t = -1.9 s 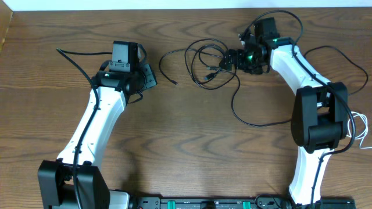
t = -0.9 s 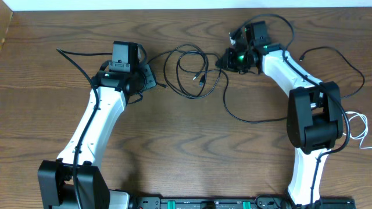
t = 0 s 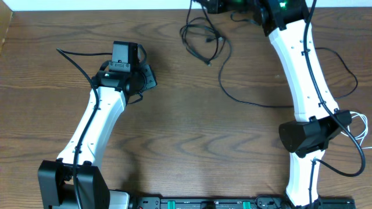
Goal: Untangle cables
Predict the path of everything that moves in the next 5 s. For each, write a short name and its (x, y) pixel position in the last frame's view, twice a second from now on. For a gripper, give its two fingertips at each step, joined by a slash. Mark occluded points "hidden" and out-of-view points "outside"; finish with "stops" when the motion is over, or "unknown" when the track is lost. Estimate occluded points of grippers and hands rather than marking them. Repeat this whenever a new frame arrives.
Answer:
long black cable: (265, 71) (263, 72) (263, 72) (263, 72) (263, 72) (263, 72) (263, 72) (263, 73) (263, 77) (263, 81) (261, 84)
short black cable: (200, 31) (195, 39) (194, 41) (194, 40) (193, 39) (191, 39) (191, 38) (190, 39) (187, 45) (184, 51) (182, 58)
robot's left gripper: (147, 79)/(148, 79) (165, 66)/(167, 65) (187, 55)/(196, 57) (204, 60)/(216, 66) (195, 50)/(212, 54) (203, 50)/(220, 56) (221, 57)/(222, 57) (220, 57)/(221, 57) (208, 52)/(209, 53) (183, 37)/(184, 37) (180, 36)/(181, 37)
robot's right gripper: outside (193, 12)/(193, 12) (193, 7)/(193, 7) (194, 6)/(194, 6) (185, 14)/(185, 14) (183, 16)/(183, 16) (181, 19)/(181, 19) (184, 17)/(186, 17) (198, 8)/(223, 9) (219, 20)/(245, 12) (206, 56)/(221, 41)

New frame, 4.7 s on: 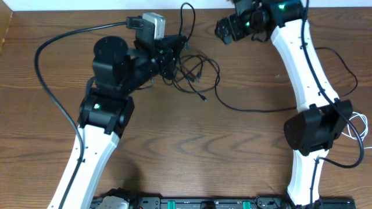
long black cable: (263, 82) (260, 85) (257, 88) (256, 88) (256, 88) (256, 89) (264, 90) (275, 87) (280, 85) (280, 88) (275, 99)
short black cable: (184, 56) (181, 60) (178, 64) (177, 68) (177, 71) (175, 73) (168, 69) (150, 62) (124, 67) (112, 79) (116, 82)
robot's left gripper: (183, 37)/(184, 37) (178, 35)/(179, 35) (172, 34)/(173, 34) (179, 41)/(180, 41) (186, 41)/(187, 41) (182, 43)/(183, 44) (129, 43)/(131, 43) (84, 49)/(85, 49) (59, 59)/(60, 58) (75, 63)/(76, 62) (96, 62)/(97, 62)
robot's right gripper: (216, 36)/(238, 25) (201, 68)/(213, 52) (191, 82)/(196, 65) (182, 78)/(186, 55) (177, 80)/(178, 66) (182, 72)/(182, 72) (209, 63)/(209, 63) (236, 53)/(236, 52) (249, 50)/(249, 50) (248, 55)/(248, 55) (234, 78)/(234, 78)

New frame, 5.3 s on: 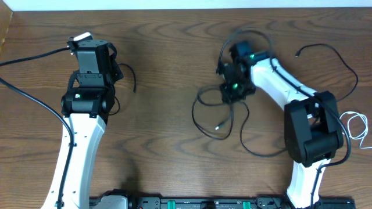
long black cable: (270, 107) (277, 113) (299, 103) (321, 99) (338, 100) (337, 99) (337, 99) (337, 99) (337, 99) (341, 97) (347, 95)
robot's left gripper: (97, 64)/(98, 63) (98, 64)/(99, 63) (102, 64)/(104, 63) (105, 63)/(106, 63) (109, 63)/(110, 63) (111, 64)/(112, 63) (111, 64)/(112, 64) (111, 64)/(112, 64) (111, 65)/(112, 64) (115, 65)/(116, 64) (115, 65)/(116, 64)
robot's right gripper: (226, 101)/(226, 101) (244, 106)/(244, 106) (288, 87)/(288, 87) (341, 94)/(341, 94) outside (355, 85)/outside (339, 69)/(365, 80) (274, 86)/(297, 85) (261, 123)/(285, 120) (271, 125)/(297, 122) (282, 107)/(309, 107)

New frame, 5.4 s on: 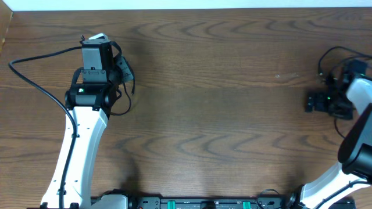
short black cable: (119, 83) (120, 83) (121, 78) (130, 71) (141, 68) (152, 70) (164, 73) (163, 78) (162, 99) (162, 120) (159, 127)
robot's left gripper: (116, 65)/(117, 64) (117, 65)/(118, 64) (129, 61)/(130, 61) (153, 59)/(154, 59) (167, 58)/(168, 58) (186, 62)/(187, 61) (206, 67)/(207, 67) (192, 60)/(193, 60) (184, 60)/(185, 60) (182, 61)/(184, 61) (151, 70)/(152, 70)
robot's right gripper: (309, 110)/(337, 116) (325, 113)/(352, 125) (291, 93)/(307, 98) (264, 92)/(279, 90) (242, 88)/(254, 79) (213, 91)/(220, 74) (198, 86)/(205, 67) (198, 85)/(205, 67) (198, 74)/(207, 58) (199, 79)/(207, 67) (195, 106)/(210, 97)

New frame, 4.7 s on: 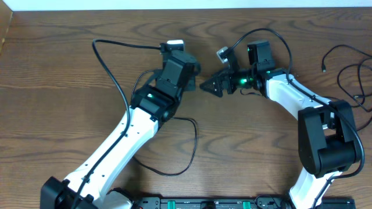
short black cable: (162, 127) (158, 128) (157, 128) (162, 127) (186, 106) (229, 82) (257, 73) (259, 74) stops
robot's left gripper: (178, 67)/(179, 67) (136, 75)/(138, 75) (116, 82)/(118, 81) (114, 83)/(121, 80) (115, 85)/(126, 81) (120, 86)/(132, 82) (121, 86)/(132, 82) stops
robot's right gripper: (201, 86)/(212, 78) (190, 121)/(205, 111) (184, 142)/(198, 130) (192, 128)/(192, 128) (220, 84)/(220, 84) (305, 35)/(305, 35) (312, 33)/(320, 34) (259, 46)/(285, 42) (209, 79)/(226, 62) (209, 97)/(222, 84) (218, 88)/(220, 86)

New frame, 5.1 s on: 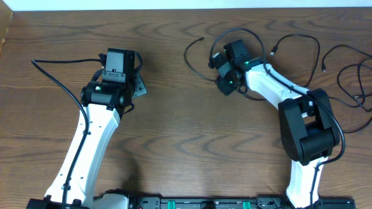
short black cable: (262, 74) (294, 60) (317, 60) (318, 60) (317, 60) (318, 61) (320, 62) (320, 62) (325, 64) (337, 70) (346, 75)
robot's right gripper: (221, 84)/(222, 83) (277, 48)/(277, 48) (321, 63)/(332, 63) (300, 64)/(328, 66) (285, 62)/(310, 65) (268, 62)/(292, 62) (249, 69)/(271, 61) (255, 67)/(277, 60) (281, 63)/(305, 61) (312, 71)/(338, 74) (306, 64)/(332, 68)

